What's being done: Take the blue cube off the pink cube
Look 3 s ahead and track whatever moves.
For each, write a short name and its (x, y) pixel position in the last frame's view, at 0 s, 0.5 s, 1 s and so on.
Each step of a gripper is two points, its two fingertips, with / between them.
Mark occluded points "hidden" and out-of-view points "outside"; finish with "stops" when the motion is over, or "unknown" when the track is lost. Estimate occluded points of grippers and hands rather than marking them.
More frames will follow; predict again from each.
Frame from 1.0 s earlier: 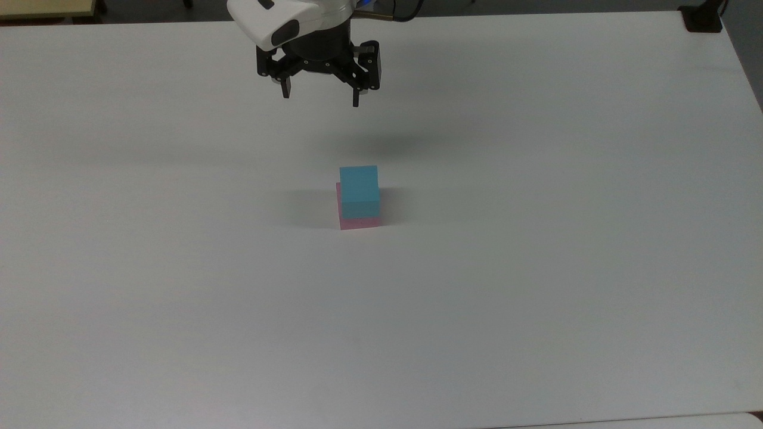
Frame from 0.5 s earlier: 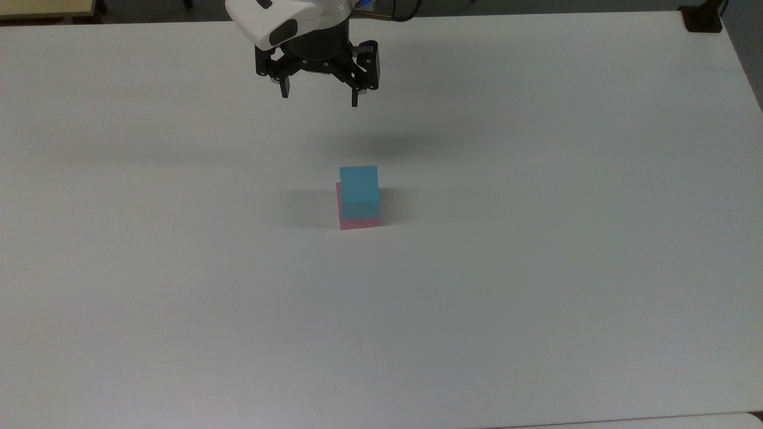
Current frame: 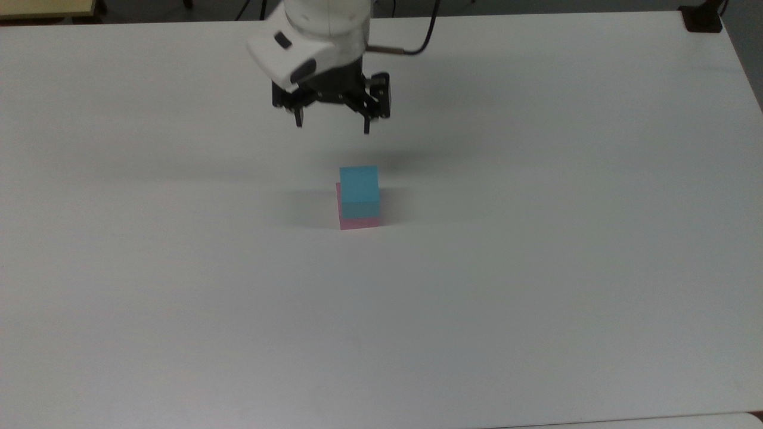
blue cube: (360, 192) (360, 192) (359, 192) (334, 193) (234, 203) stops
gripper: (304, 124)/(365, 130) (337, 176)/(393, 178) (337, 189)/(380, 191) (318, 189)/(351, 190) (218, 198)/(250, 198) (202, 204)/(258, 205) (267, 115)/(330, 122)

